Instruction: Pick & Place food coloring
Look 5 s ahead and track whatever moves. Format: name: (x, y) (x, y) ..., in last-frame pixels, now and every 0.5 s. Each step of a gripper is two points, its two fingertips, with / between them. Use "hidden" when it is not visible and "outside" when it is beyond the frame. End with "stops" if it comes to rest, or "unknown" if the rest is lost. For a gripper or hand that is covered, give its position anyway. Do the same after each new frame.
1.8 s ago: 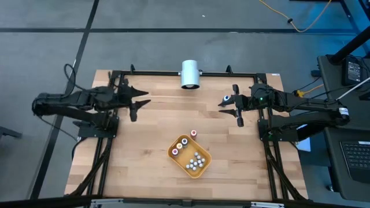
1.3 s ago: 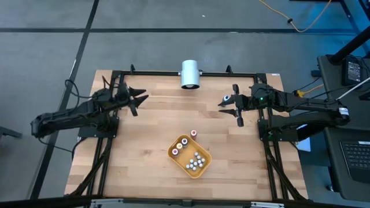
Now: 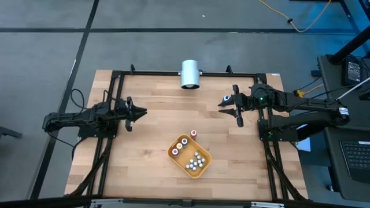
robot's right gripper: (218, 111)/(218, 106) (218, 111)/(218, 106) (218, 111)/(218, 106) (222, 107)/(224, 103) (224, 97)/(229, 89) (225, 97)/(231, 90) (223, 100)/(229, 94) (224, 100)/(230, 93) (224, 101)/(229, 93) (226, 100)/(229, 95) (228, 101)/(231, 97)

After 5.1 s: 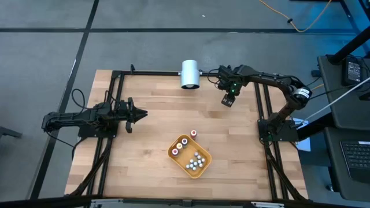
blue food coloring bottle: hidden hidden hidden (214, 126) (205, 140) (196, 145) (192, 149) (189, 148) (188, 148) hidden hidden
robot's right gripper: (228, 101)/(231, 97) (226, 101)/(228, 96) (222, 111)/(223, 105) (220, 130)/(220, 123) (207, 143)/(207, 136) (201, 147)/(201, 140) (197, 151)/(196, 144) (193, 150)/(193, 143) stops

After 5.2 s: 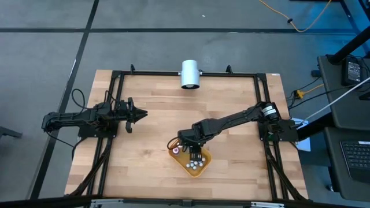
robot's right gripper: (192, 150)/(193, 145) (193, 152)/(194, 144) (193, 145)/(193, 136) (203, 136)/(201, 128) (207, 133)/(203, 125) (205, 133)/(199, 124) (199, 134)/(193, 125) (200, 139)/(193, 130) (197, 138)/(191, 130) (196, 135)/(192, 130) (197, 134)/(196, 132)

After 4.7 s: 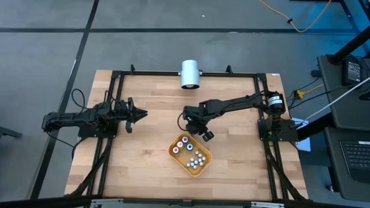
red food coloring bottle: hidden hidden hidden hidden hidden (203, 122) (203, 117) (203, 124) (199, 135) hidden hidden
robot's right gripper: (196, 134)/(193, 131) (198, 135)/(195, 131) (195, 138)/(189, 131) (194, 137)/(190, 132) (196, 134)/(192, 129) (205, 123)/(202, 118) (207, 118)/(205, 112) (206, 124)/(204, 117) (200, 138)/(199, 130) (198, 150)/(196, 143) (190, 156)/(188, 149)

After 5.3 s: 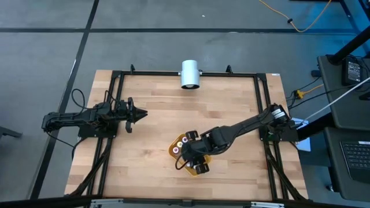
robot's right gripper: (190, 160)/(189, 153) (187, 161)/(186, 154) (185, 158)/(184, 152) (184, 158)/(183, 152) (183, 159)/(182, 151) (184, 154)/(182, 145) (201, 108)/(201, 98) (230, 110)/(229, 102) (244, 111)/(243, 106) (237, 116)/(237, 115) (232, 119)/(232, 119)

